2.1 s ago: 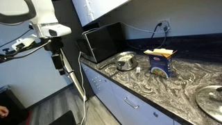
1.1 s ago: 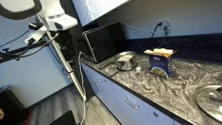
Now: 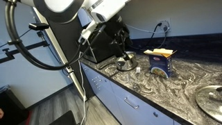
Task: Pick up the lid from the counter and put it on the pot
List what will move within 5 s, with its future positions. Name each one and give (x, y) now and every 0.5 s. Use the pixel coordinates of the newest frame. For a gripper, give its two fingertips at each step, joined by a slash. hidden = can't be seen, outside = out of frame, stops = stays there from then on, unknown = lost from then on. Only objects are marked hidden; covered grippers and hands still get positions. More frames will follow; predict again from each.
glass pot lid: (221, 103) (221, 103) (221, 103) (221, 103) (221, 103) (221, 103) (220, 103) (220, 103) (218, 99) (211, 88) (200, 77)
gripper: (128, 58)/(131, 45) (149, 61)/(155, 45) (174, 69)/(189, 53) (184, 75)/(203, 62) (207, 83)/outside (219, 92)/outside outside outside outside outside (205, 57)/(205, 53)

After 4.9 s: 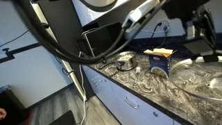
glass pot lid: (204, 78) (170, 67) (136, 55) (109, 45) (110, 44) (112, 39) (114, 40) (116, 43) (120, 47) (123, 51) (123, 53)
gripper: (214, 60)/(214, 56) (143, 36)/(144, 34) (111, 33)/(111, 31) (106, 37)/(106, 36) (107, 38)/(107, 37) (109, 32)/(109, 31) (112, 33)/(111, 33) (114, 38)/(114, 37) (119, 41)/(118, 41) (121, 46)/(121, 45) (121, 48)/(121, 47)

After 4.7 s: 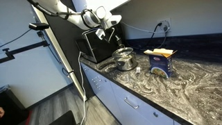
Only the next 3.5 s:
gripper: (121, 47)/(121, 46) (122, 47)/(121, 47) (123, 48)/(123, 48) (124, 50)/(123, 49) (124, 50)/(123, 50) (124, 50)/(123, 50) (126, 47)/(123, 45) (121, 33)/(116, 32)

